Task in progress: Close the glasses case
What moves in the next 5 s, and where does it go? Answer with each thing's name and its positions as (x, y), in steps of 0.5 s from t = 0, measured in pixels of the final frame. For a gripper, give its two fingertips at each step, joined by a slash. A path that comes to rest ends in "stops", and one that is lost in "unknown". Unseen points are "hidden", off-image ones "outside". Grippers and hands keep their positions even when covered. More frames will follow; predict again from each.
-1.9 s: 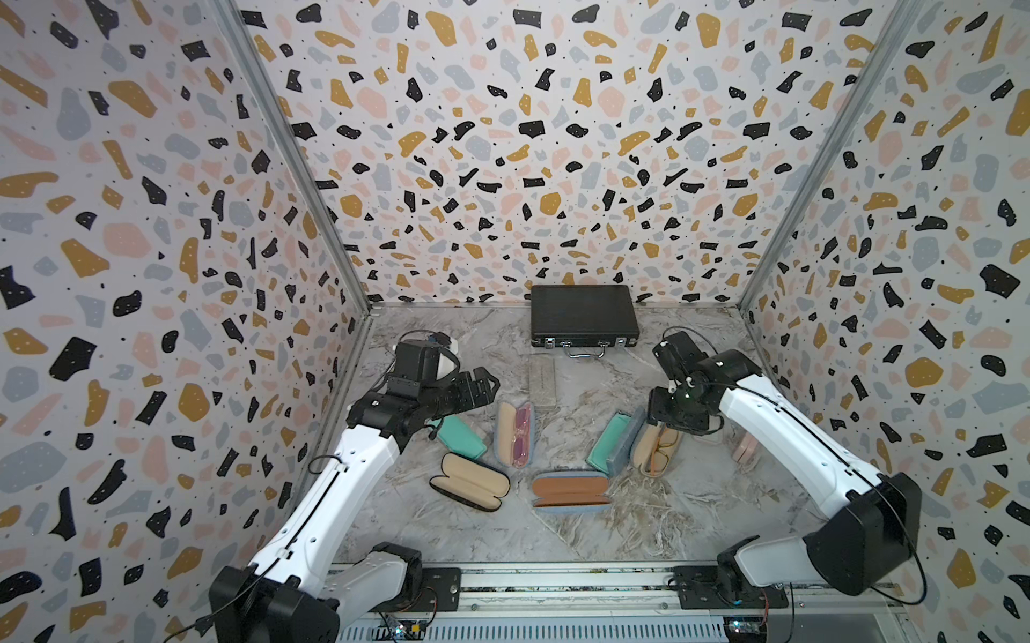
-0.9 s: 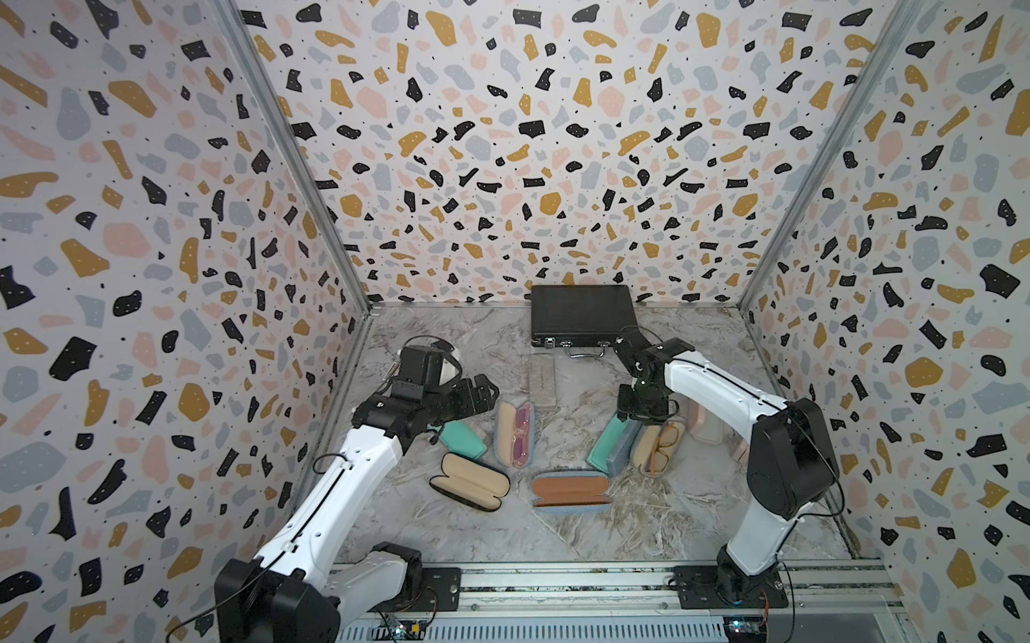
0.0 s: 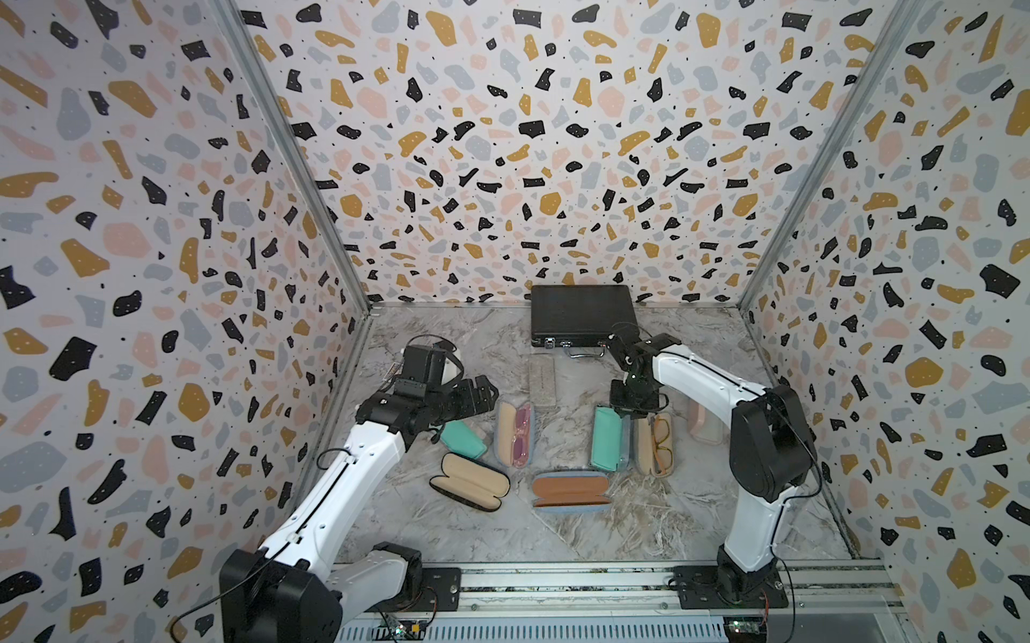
blue-grey glasses case with teal lining: (612, 439) (601, 418) (600, 409) (605, 405) stops
robot's left gripper: (461, 403)/(497, 393) (462, 405)/(497, 394) (474, 404)/(506, 392) (489, 394)/(516, 381) (515, 384)/(533, 376) (547, 389)/(548, 389) (554, 400)/(555, 400) (565, 400)/(566, 400) (581, 404)/(581, 404) (598, 400)/(599, 400) (594, 401)/(595, 401)
robot's right gripper: (621, 416)/(629, 417) (609, 397)/(616, 399) (614, 383)/(621, 384) (608, 380)/(620, 381) (612, 375)/(630, 377) (642, 388)/(644, 388) (646, 392)/(647, 392) (640, 399)/(641, 399) (633, 396)/(634, 397) stops

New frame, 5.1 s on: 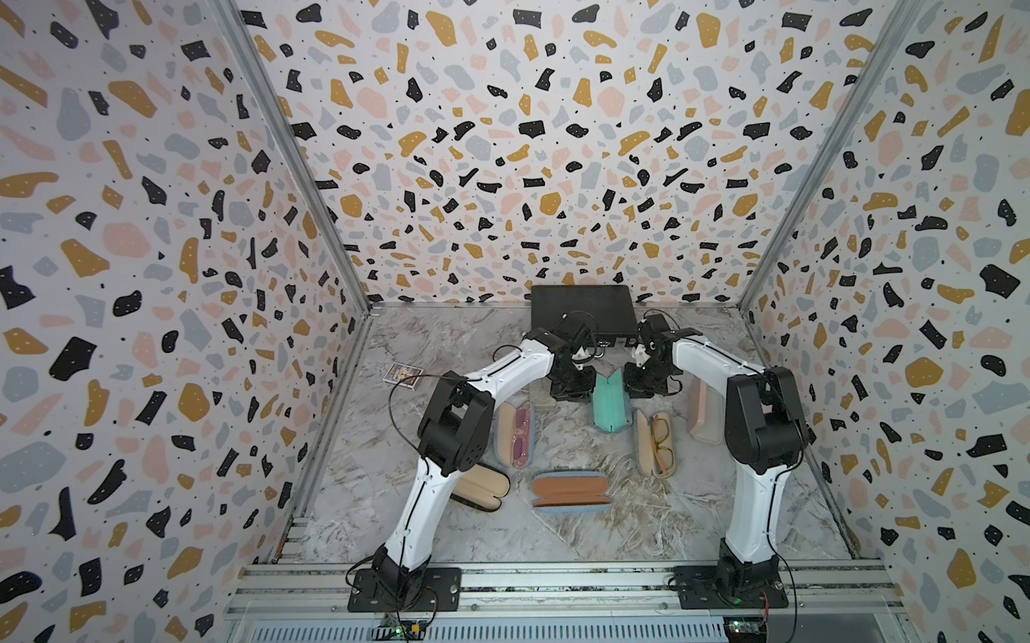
robot's left gripper: (591, 400)/(592, 400) (578, 398)/(579, 397) (585, 409)/(586, 409) (596, 403)/(597, 403) (598, 403)/(599, 403) (606, 401)/(607, 401) (597, 401)/(598, 401) (565, 387)/(566, 387) (544, 398)/(546, 398) (532, 401)/(534, 401) (531, 403)/(533, 402)
robot's right gripper: (626, 395)/(629, 396) (627, 396)/(630, 397) (626, 397)/(630, 397) (626, 399)/(629, 400) (623, 398)/(626, 398) (613, 398)/(615, 399) (613, 394)/(619, 394) (638, 394)/(652, 394) (652, 431)/(671, 431) (637, 442)/(657, 442) (631, 446)/(647, 446)

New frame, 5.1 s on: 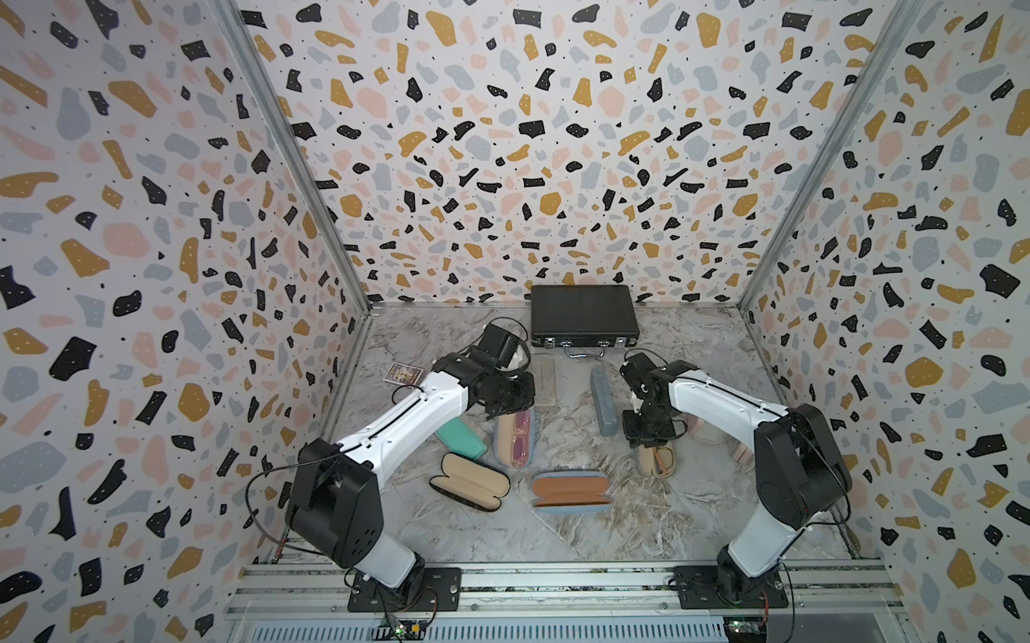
blue-grey glasses case with teal lining: (603, 400) (603, 400) (601, 401) (592, 402) (578, 403) stops
grey glasses case with tan lining and glasses: (653, 442) (653, 436) (642, 422) (626, 411) (614, 403) (627, 403) stops
robot's left gripper: (531, 403)/(533, 402) (532, 405)/(534, 404) (531, 405)/(533, 404) (524, 401)/(526, 400) (524, 400)/(526, 399) (531, 399)/(533, 398) (535, 402)/(536, 402) (550, 391)/(551, 391) (580, 389)/(581, 389) (586, 403)/(587, 402) (594, 402)/(595, 401)
robot's right gripper: (631, 446)/(645, 446) (631, 438)/(635, 438) (620, 424)/(623, 424) (601, 413)/(605, 413) (594, 405)/(597, 405) (608, 404)/(612, 405) (606, 403)/(618, 404) (621, 384)/(635, 384) (667, 395)/(667, 395) (665, 402)/(666, 402) (661, 407)/(662, 407)

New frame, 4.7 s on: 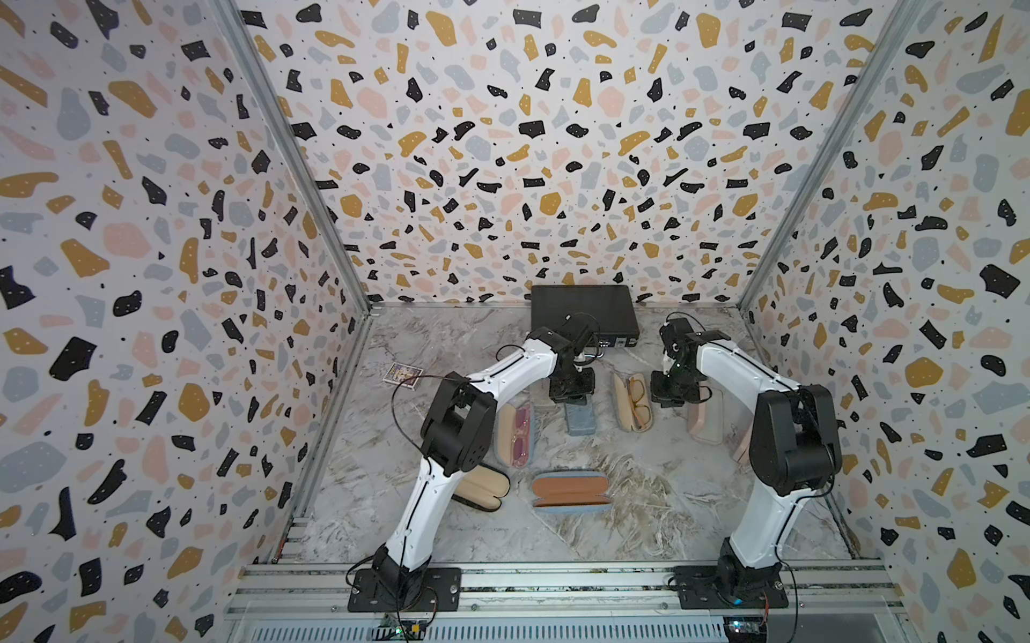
robot's left gripper: (588, 404)/(589, 404) (598, 403)/(599, 403) (609, 402)/(610, 402) (612, 405)/(613, 405) (613, 406)/(613, 406) (611, 407)/(612, 407) (611, 408)/(612, 408) (620, 410)/(621, 409) (610, 416)/(611, 416) (569, 400)/(570, 400) (532, 401)/(560, 394)
robot's right gripper: (663, 405)/(664, 405) (659, 407)/(659, 407) (648, 405)/(648, 406) (646, 406)/(647, 406) (645, 407)/(645, 407) (641, 410)/(642, 410) (639, 408)/(639, 408) (630, 410)/(631, 410) (635, 409)/(637, 409) (650, 409)/(664, 411) (673, 414)/(707, 419)

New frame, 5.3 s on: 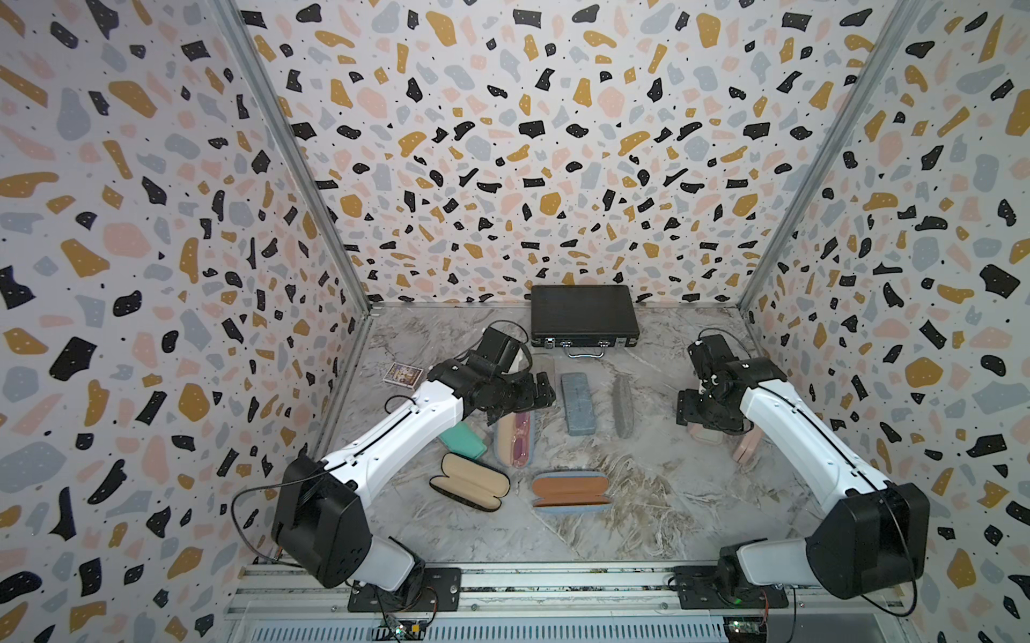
grey glasses case with tan lining and glasses: (624, 405) (624, 405) (624, 405) (624, 405) (624, 405) (610, 402) (591, 397) (583, 395) stops
pink glasses case with pale lining: (708, 410) (706, 410) (704, 411) (702, 412) (666, 413) (636, 407) (618, 402) (621, 401) (650, 403) (642, 402) (640, 402)
robot's left gripper: (515, 406)/(554, 396) (508, 406)/(546, 395) (506, 406)/(544, 395) (508, 407)/(546, 396) (507, 410)/(545, 399) (503, 411)/(541, 399) (501, 410)/(538, 398) (502, 411)/(539, 399) (511, 415)/(547, 402) (522, 407)/(558, 394) (552, 381)/(579, 373)
robot's right gripper: (684, 419)/(720, 425) (688, 412)/(719, 418) (685, 409)/(703, 413) (677, 413)/(682, 414) (644, 417)/(649, 418) (614, 411)/(618, 412) (590, 406)/(594, 406) (607, 406)/(612, 407) (631, 406)/(635, 408) (622, 405)/(636, 409) (636, 392)/(654, 397)

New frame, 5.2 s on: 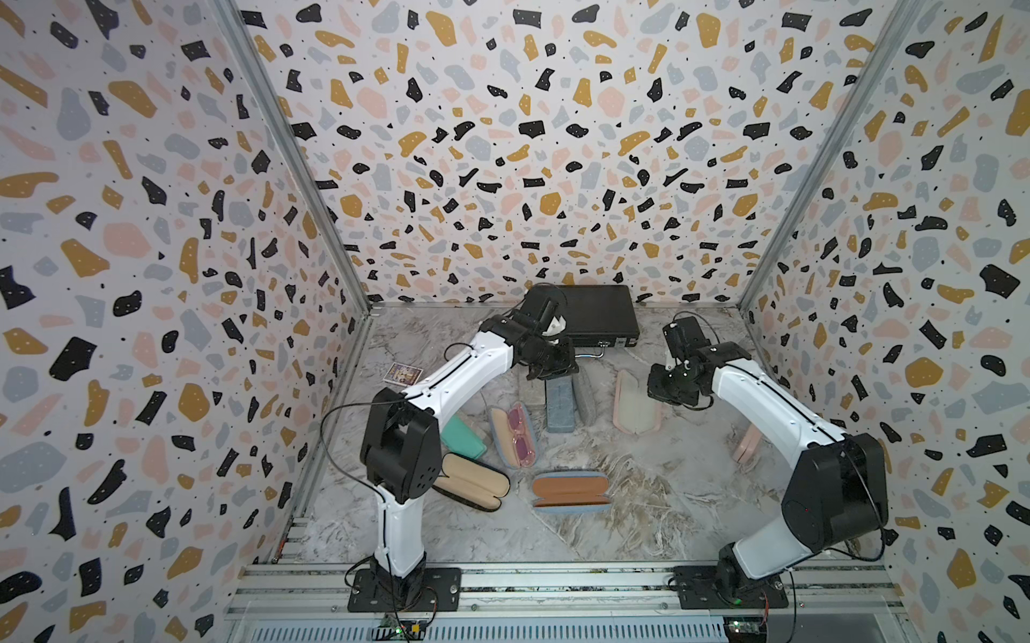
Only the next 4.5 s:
robot's left gripper: (574, 372)/(581, 371) (601, 379)/(602, 379) (601, 397)/(602, 397) (608, 404)/(609, 404) (617, 407)/(618, 407) (622, 407)/(623, 407) (623, 408)/(624, 408) (629, 412)/(630, 411) (630, 415)/(631, 415) (581, 392)/(591, 391)
robot's right gripper: (655, 394)/(659, 395) (680, 403)/(680, 404) (675, 411)/(676, 411) (670, 413)/(670, 414) (663, 415)/(663, 415) (659, 414)/(660, 414) (652, 408)/(653, 409) (646, 410)/(647, 411) (646, 408)/(650, 409) (659, 415)/(674, 420)

